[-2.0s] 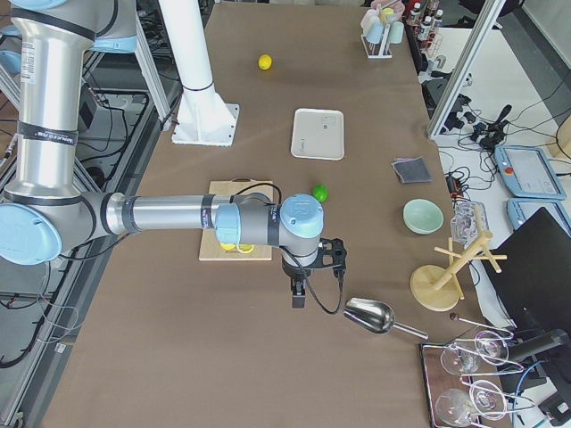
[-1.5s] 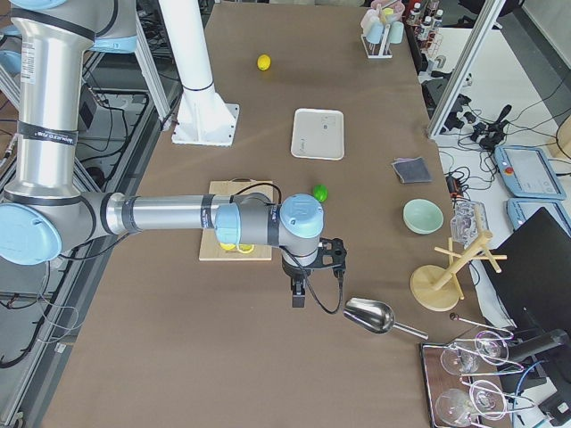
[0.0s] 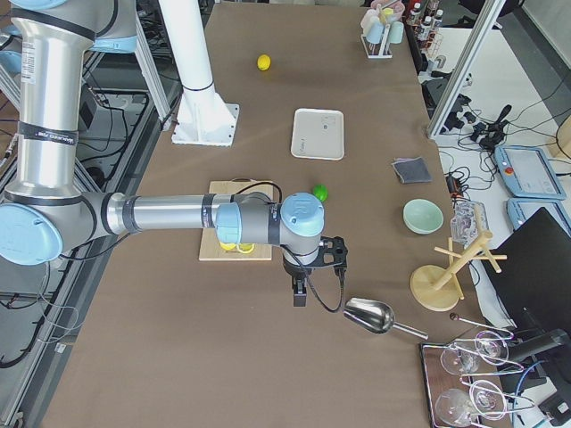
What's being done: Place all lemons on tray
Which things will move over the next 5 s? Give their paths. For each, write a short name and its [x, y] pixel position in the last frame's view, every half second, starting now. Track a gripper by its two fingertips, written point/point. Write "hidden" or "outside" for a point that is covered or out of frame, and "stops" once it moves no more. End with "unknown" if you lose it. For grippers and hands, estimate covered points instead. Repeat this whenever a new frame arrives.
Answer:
green lime: [319, 193] hidden hidden hidden [319, 193] [319, 193] [319, 193] [319, 193] [319, 193] [320, 188] [320, 167]
robot's left gripper: outside outside outside outside/[328, 4] [324, 7]/[322, 13] [316, 19]/[310, 24] [307, 32]/[299, 35] [302, 35]/[293, 37] [297, 40]/[288, 42] [293, 42]/[283, 44] [285, 44]/[273, 44]
robot's right gripper: [298, 269]/[299, 300] [300, 267]/[302, 298] [314, 244]/[320, 272] [324, 203]/[331, 228] [326, 182]/[330, 205] [318, 168]/[326, 187] [316, 174]/[332, 188] [315, 180]/[333, 192] [314, 185]/[332, 197] [316, 185]/[328, 194] [323, 160]/[333, 172]

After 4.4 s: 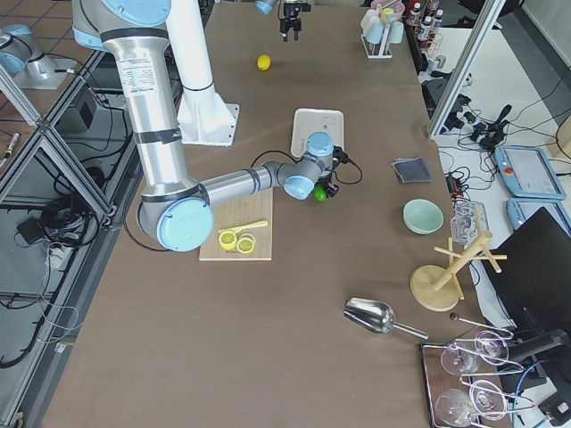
green lime: [319, 193] [320, 172] [321, 151] [321, 135] [319, 135] [318, 135] [319, 133] [321, 131] [324, 129] [325, 128] [327, 133]
robot's left gripper: [295, 41]/[285, 43] [287, 44]/[275, 44] [283, 46]/[269, 45] [278, 60]/[263, 58] [275, 63]/[260, 60] [274, 63]/[260, 61] [274, 63]/[259, 61] [269, 63]/[257, 60] [260, 63]/[258, 62] [266, 65]/[265, 64] [272, 59]/[261, 55]
robot's right gripper: [315, 187]/[327, 196] [322, 168]/[332, 179] [322, 139]/[330, 151] [320, 127]/[326, 141] [319, 125]/[324, 138] [318, 127]/[323, 140] [319, 127]/[323, 139] [322, 125]/[325, 137] [324, 124]/[328, 136] stops

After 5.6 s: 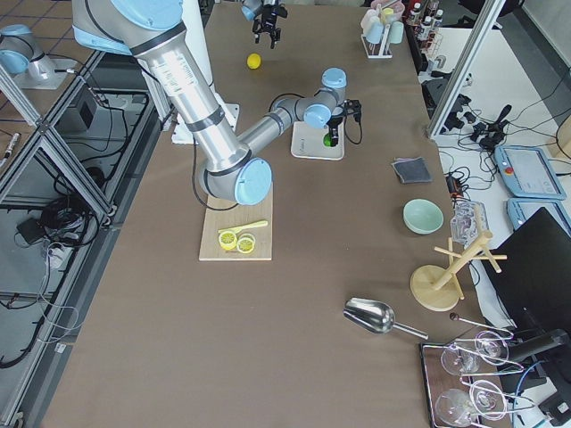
green lime: [330, 140] [324, 141] [319, 142] stops
robot's left gripper: [270, 51]/[256, 46] [267, 46]/[253, 41] [266, 44]/[251, 39] [265, 46]/[250, 41] [264, 50]/[248, 45] [262, 58]/[246, 53] [261, 60]/[246, 55] stops
robot's right gripper: [332, 133]/[334, 145] [323, 133]/[325, 146] [331, 121]/[332, 138] [342, 112]/[342, 131] [351, 114]/[351, 133] [354, 126]/[354, 146] [352, 143]/[352, 163] [346, 168]/[350, 189] [341, 193]/[347, 217] [341, 203]/[346, 228] [342, 205]/[347, 230]

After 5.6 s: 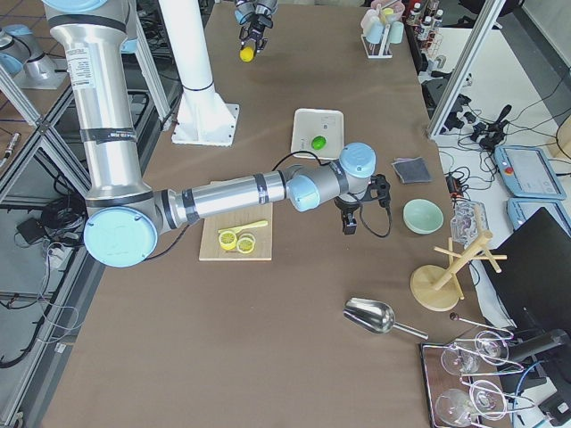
yellow lemon: [247, 54] [250, 53] [283, 61] [314, 73] [321, 92] [319, 108] [321, 115] [320, 117] stops
robot's left gripper: [253, 59]/[242, 53] [251, 56]/[240, 49] [278, 66]/[269, 60] [315, 71]/[308, 70] [322, 91]/[319, 92] [320, 111]/[317, 113] [325, 111]/[321, 115] [347, 89]/[343, 94] [367, 48]/[361, 55] [361, 10]/[358, 15] [343, 1]/[340, 8]
robot's right gripper: [341, 204]/[346, 230] [331, 212]/[335, 239] [305, 247]/[309, 276] [305, 267]/[309, 297] [306, 268]/[310, 298] [307, 267]/[311, 297] [309, 266]/[313, 296] [310, 265]/[315, 295] [309, 266]/[313, 296] [310, 268]/[313, 298] [318, 264]/[322, 294]

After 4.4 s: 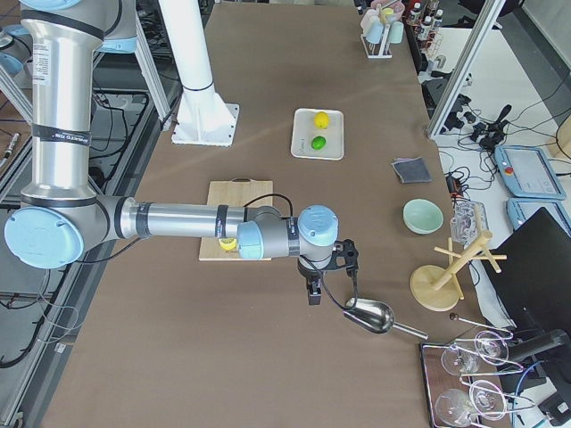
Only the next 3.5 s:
robot's left gripper: [364, 15]/[361, 21] [347, 4]/[344, 11] outside outside outside stops
robot's right gripper: [309, 268]/[312, 298] [315, 266]/[318, 296] [331, 254]/[334, 283] [336, 246]/[339, 275] [337, 249]/[337, 277] [337, 249]/[338, 277] [334, 253]/[334, 281] [333, 256]/[332, 285]

